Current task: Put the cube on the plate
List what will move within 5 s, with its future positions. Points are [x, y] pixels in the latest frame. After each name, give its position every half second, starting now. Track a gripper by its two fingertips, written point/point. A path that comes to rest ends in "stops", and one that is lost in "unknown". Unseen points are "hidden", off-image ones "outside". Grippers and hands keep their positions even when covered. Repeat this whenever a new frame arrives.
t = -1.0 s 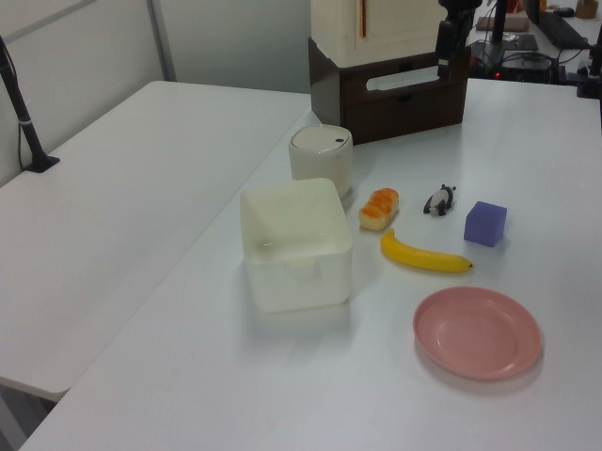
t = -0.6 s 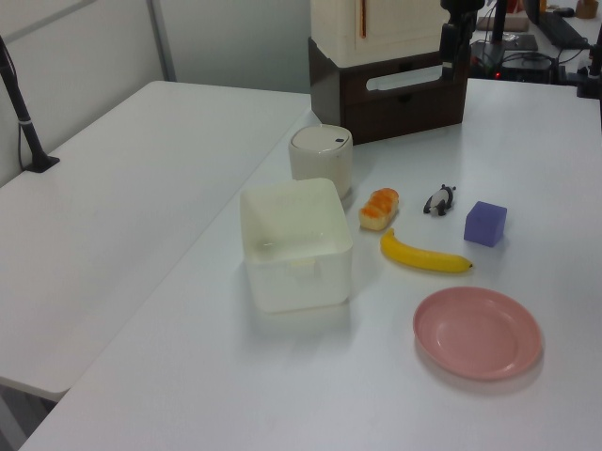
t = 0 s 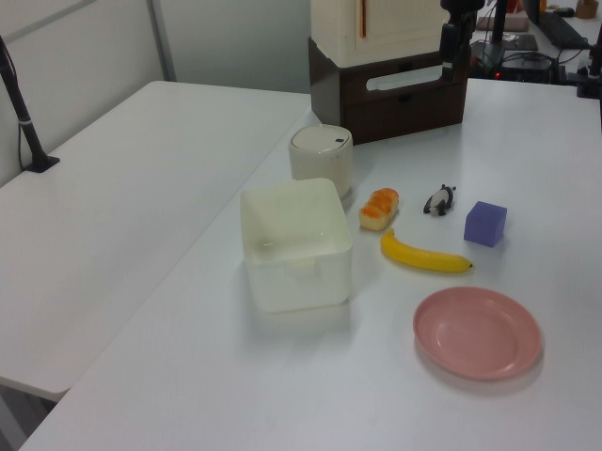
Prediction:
purple cube: [485, 224] [485, 224] [485, 224] [485, 224] [485, 224] [485, 224] [485, 224] [485, 224] [485, 224] [485, 222] [486, 209]
gripper: [461, 59]/[448, 78] [461, 59]/[448, 78] [460, 59]/[449, 78] [458, 63]/[447, 82] [449, 80]/[441, 101] [438, 99]/[433, 120] [434, 120]/[432, 142] [453, 150]/[449, 172] [493, 198]/[485, 224] [502, 212]/[498, 229] [503, 196]/[501, 211]

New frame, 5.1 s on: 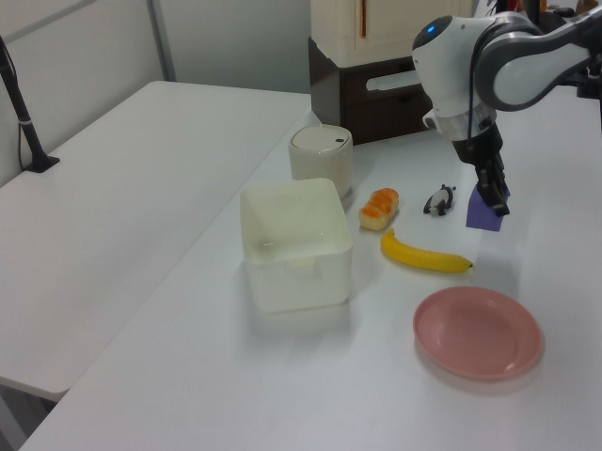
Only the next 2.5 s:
purple cube: [486, 207] [497, 267] [481, 308] [480, 322] stops
gripper: [503, 196]/[503, 212] [517, 243]/[527, 263] [490, 295]/[503, 317] [475, 264]/[496, 305] [431, 167]/[434, 199] [441, 72]/[427, 93]

